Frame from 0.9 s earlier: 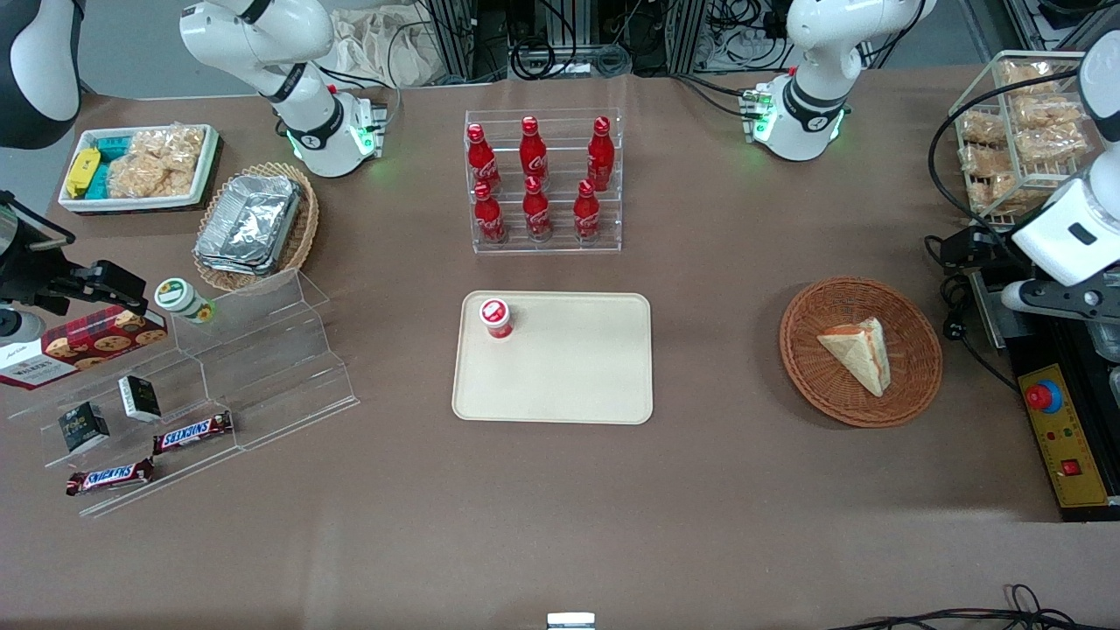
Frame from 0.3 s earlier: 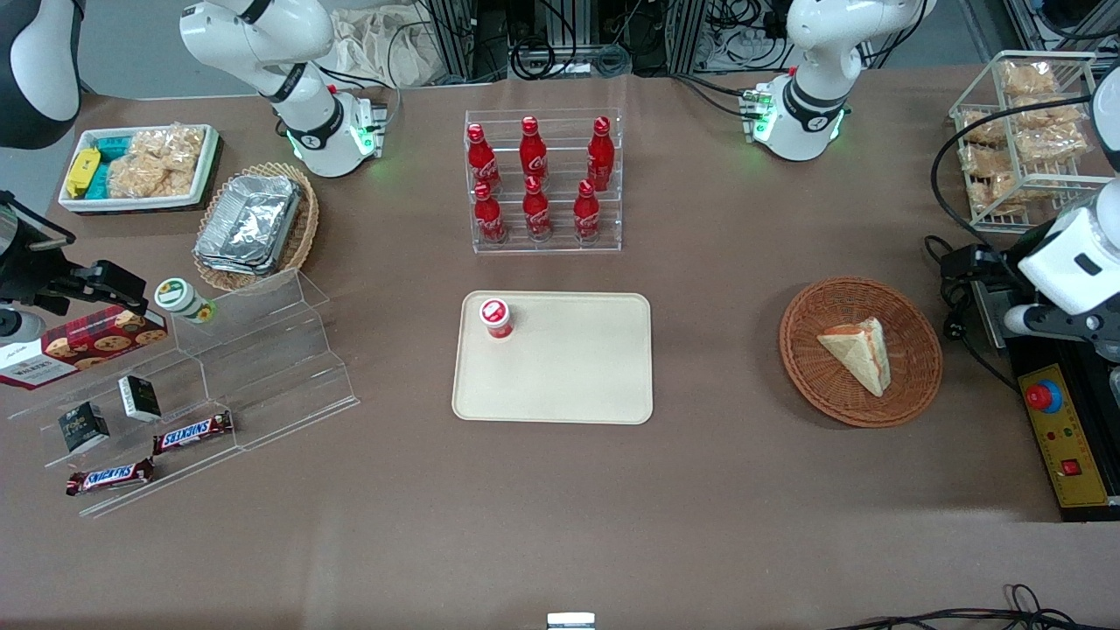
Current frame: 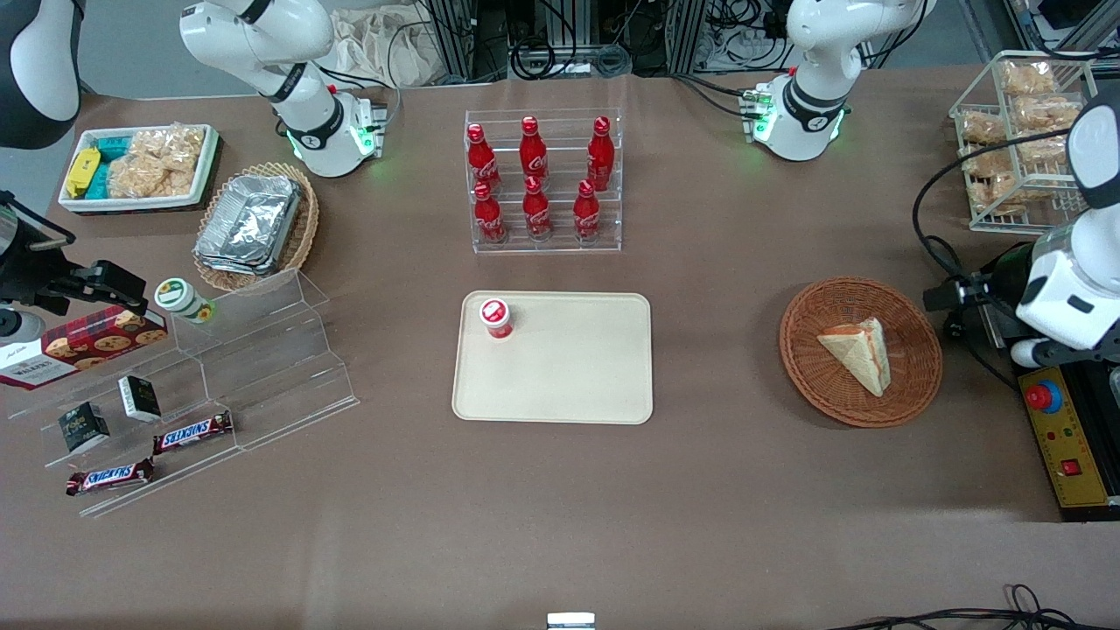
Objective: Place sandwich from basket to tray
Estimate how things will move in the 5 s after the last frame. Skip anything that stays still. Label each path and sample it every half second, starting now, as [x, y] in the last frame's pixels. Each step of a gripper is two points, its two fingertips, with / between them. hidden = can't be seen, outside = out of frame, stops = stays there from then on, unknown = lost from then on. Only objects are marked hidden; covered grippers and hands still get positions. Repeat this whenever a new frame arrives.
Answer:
triangular wrapped sandwich: [859, 353] [859, 353] [859, 353] [859, 353] [859, 353] [862, 353] [875, 351] [877, 346] [795, 339] [644, 344] [625, 361]
gripper: [930, 313]/[992, 301] [906, 360]/[943, 326] [881, 360]/[906, 322] [871, 363]/[892, 324] [875, 365]/[894, 326] [862, 361]/[881, 325] [871, 355]/[879, 340] [902, 340]/[911, 333] [806, 314]/[819, 314] [648, 320]/[660, 321] [631, 353]/[641, 350]

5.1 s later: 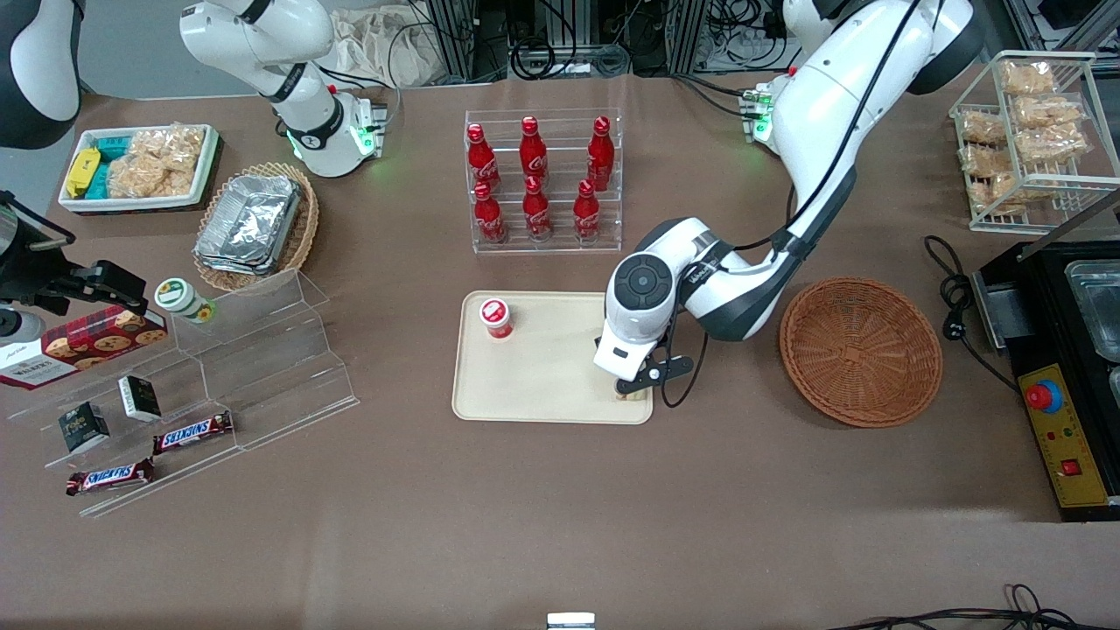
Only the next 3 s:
gripper: [629, 354]/[639, 351] [616, 348]/[626, 344] [609, 357]/[649, 344] [647, 359]/[699, 339] [732, 326]/[791, 314] [811, 303]/[875, 303] [858, 303]/[924, 307]

